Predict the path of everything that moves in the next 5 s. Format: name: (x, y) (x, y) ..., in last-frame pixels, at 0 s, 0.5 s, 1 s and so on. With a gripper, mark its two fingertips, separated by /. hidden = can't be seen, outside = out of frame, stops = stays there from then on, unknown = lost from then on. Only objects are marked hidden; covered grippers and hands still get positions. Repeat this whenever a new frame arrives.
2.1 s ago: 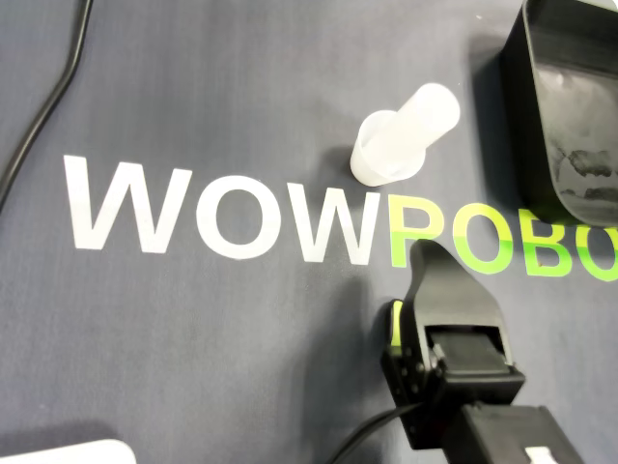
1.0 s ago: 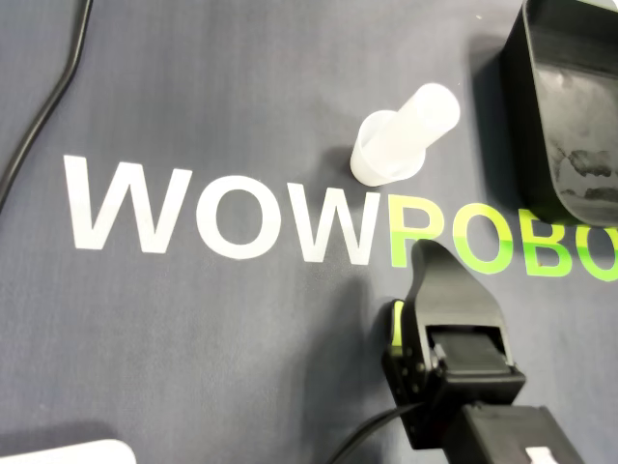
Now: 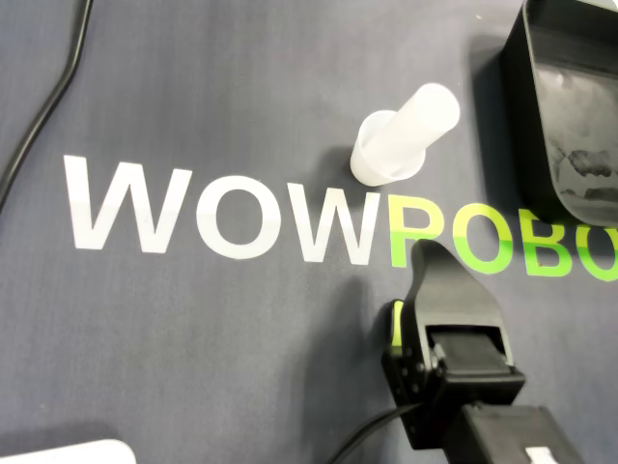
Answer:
gripper: (395, 268)/(387, 302) (395, 268)/(387, 302) (395, 268)/(387, 302) (395, 268)/(387, 302) (395, 268)/(387, 302) (394, 268)/(387, 302) (395, 268)/(387, 302) (402, 266)/(393, 300) (416, 227)/(413, 261) (426, 176)/(454, 198) (419, 106)/(472, 107)

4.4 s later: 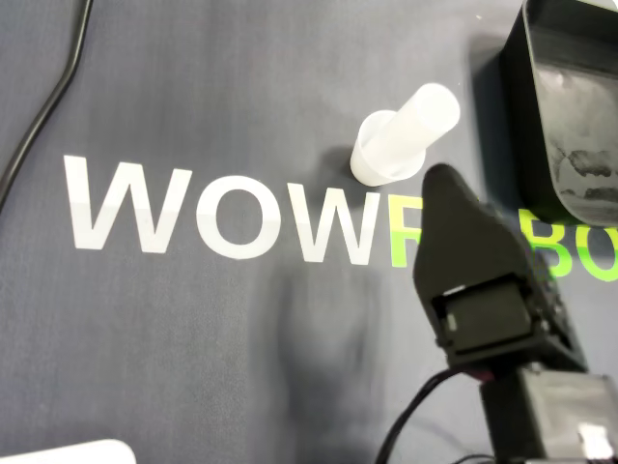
translucent white tube: (411, 129) (411, 129) (411, 129) (411, 129) (411, 129) (411, 129) (413, 127) (416, 125) (409, 124) (432, 95) (571, 29)
gripper: (422, 183)/(446, 207) (426, 110)/(479, 112) (394, 90)/(445, 89) (382, 81)/(429, 80) (370, 85)/(414, 85) (364, 82)/(407, 81) (378, 81)/(406, 81) (387, 80)/(399, 81) (383, 78)/(391, 79) (402, 40)/(410, 40) outside

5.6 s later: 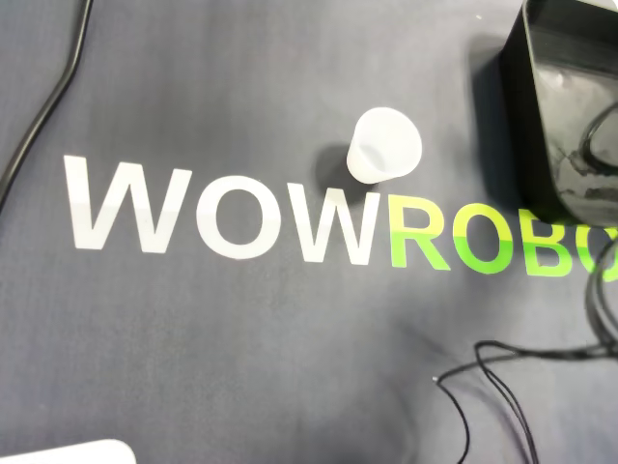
translucent white tube: hidden hidden hidden hidden hidden (505, 65) (471, 73) (437, 80) (415, 95) (408, 120) (408, 120)
gripper: outside outside outside outside outside outside (402, 16)/(411, 15) (390, 23)/(399, 23) (372, 32)/(390, 32) (368, 15)/(409, 16) outside

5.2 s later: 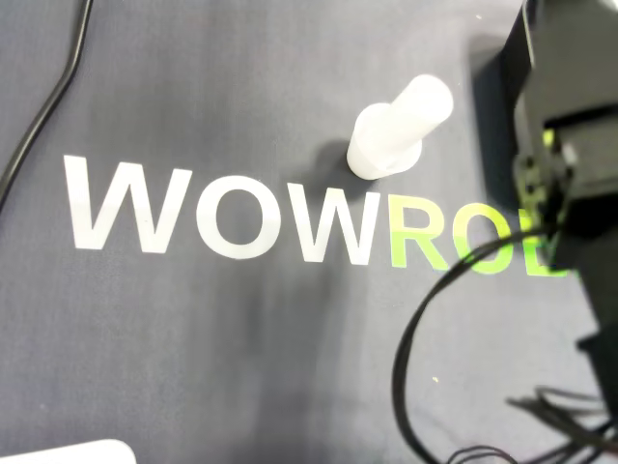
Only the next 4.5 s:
gripper: outside/(527, 28) (433, 216)/(426, 246) (392, 257)/(388, 284) (396, 265)/(386, 297) (393, 270)/(383, 302) stops

